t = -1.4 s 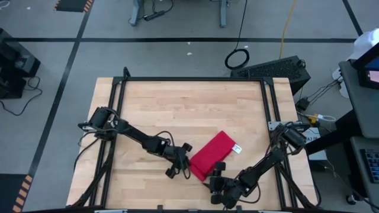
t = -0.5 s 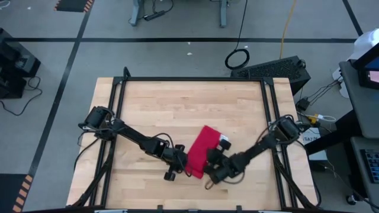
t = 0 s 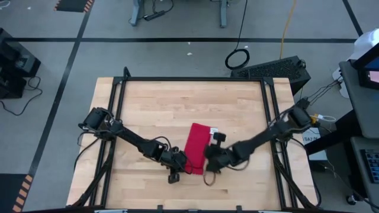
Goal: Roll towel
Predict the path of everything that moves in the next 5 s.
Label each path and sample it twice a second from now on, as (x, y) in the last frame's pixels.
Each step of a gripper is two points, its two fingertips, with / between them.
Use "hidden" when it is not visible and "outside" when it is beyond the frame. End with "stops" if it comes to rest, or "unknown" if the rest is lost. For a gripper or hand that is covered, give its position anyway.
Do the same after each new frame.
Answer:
robot's left gripper: (179, 170)/(179, 172) (182, 168)/(182, 170) (182, 169)/(182, 170) (182, 169)/(182, 170) (182, 169)/(182, 170) (182, 169)/(182, 170) (183, 169)/(183, 173) (182, 164)/(181, 170) (185, 168)/(184, 174) (185, 164)/(185, 170) (185, 165)/(185, 166)
robot's right gripper: (204, 149)/(204, 148) (199, 177)/(201, 172) (197, 177)/(199, 169) (196, 175)/(198, 168) (197, 173)/(199, 166) (198, 171)/(200, 164) (198, 170)/(201, 163) (199, 170)/(201, 164) (198, 171)/(200, 164) (197, 171)/(199, 165) (203, 175)/(204, 167)

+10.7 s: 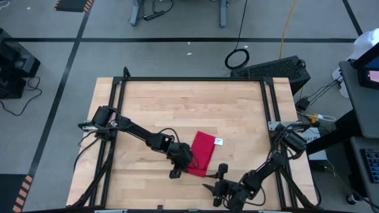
robot's left gripper: (187, 171)/(187, 172) (187, 171)/(187, 172) (188, 169)/(187, 171) (184, 165)/(182, 171) (187, 167)/(185, 173) (187, 163)/(185, 172) (188, 163)/(187, 168) (185, 171)/(184, 173) stops
robot's right gripper: (203, 184)/(204, 176) (199, 177)/(201, 171) (201, 173)/(202, 172) (202, 173)/(202, 171) (202, 172)/(202, 171) (202, 173)/(202, 171) (202, 174)/(203, 170) (206, 182)/(207, 173) (199, 185)/(200, 177) stops

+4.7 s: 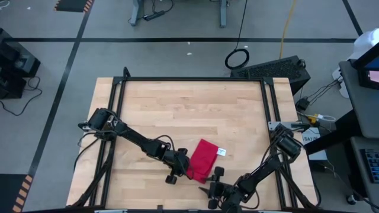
red towel: (201, 161) (201, 159) (196, 156) stops
robot's left gripper: (186, 172)/(185, 174) (185, 172)/(184, 174) (182, 172)/(182, 173) (181, 171)/(182, 173) (182, 171)/(182, 173) (182, 171)/(182, 173) (183, 170)/(183, 173) (179, 163)/(179, 171) (185, 171)/(183, 179) (185, 167)/(184, 175) (186, 167)/(184, 173)
robot's right gripper: (199, 186)/(200, 179) (201, 185)/(203, 177) (203, 177)/(206, 171) (198, 175)/(199, 169) (200, 178)/(201, 170) (196, 175)/(197, 167) (197, 174)/(199, 168) stops

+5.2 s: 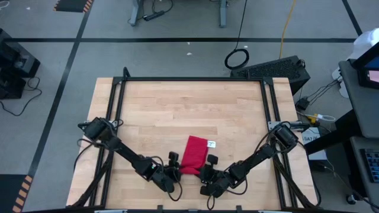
red towel: (194, 156) (193, 156) (194, 156) (196, 155) (198, 155) (198, 160) (198, 162) (200, 161) (200, 161) (194, 160) (187, 158)
robot's left gripper: (185, 167)/(184, 172) (182, 172)/(179, 182) (184, 168)/(182, 177) (185, 167)/(184, 174) (186, 165)/(185, 167) (182, 172)/(182, 174) (184, 171)/(183, 173) (187, 166)/(187, 171) (199, 155)/(197, 161) (191, 153)/(191, 154) (176, 156)/(176, 156)
robot's right gripper: (197, 174)/(198, 171) (197, 174)/(198, 171) (197, 174)/(198, 171) (197, 174)/(198, 171) (200, 175)/(201, 167) (200, 185)/(202, 175) (196, 184)/(198, 176) (199, 183)/(201, 175) (200, 183)/(201, 175) (199, 181)/(200, 173) (194, 174)/(195, 167)

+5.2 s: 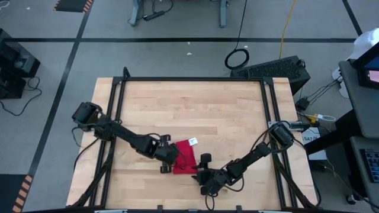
robot's left gripper: (175, 156)/(175, 156) (171, 162)/(172, 167) (172, 166)/(172, 173) (173, 167)/(173, 176) (172, 162)/(173, 172) (174, 163)/(174, 169) (174, 167)/(174, 169) (174, 169)/(173, 171) (174, 169)/(174, 171) (176, 166)/(175, 172) (177, 162)/(175, 171)

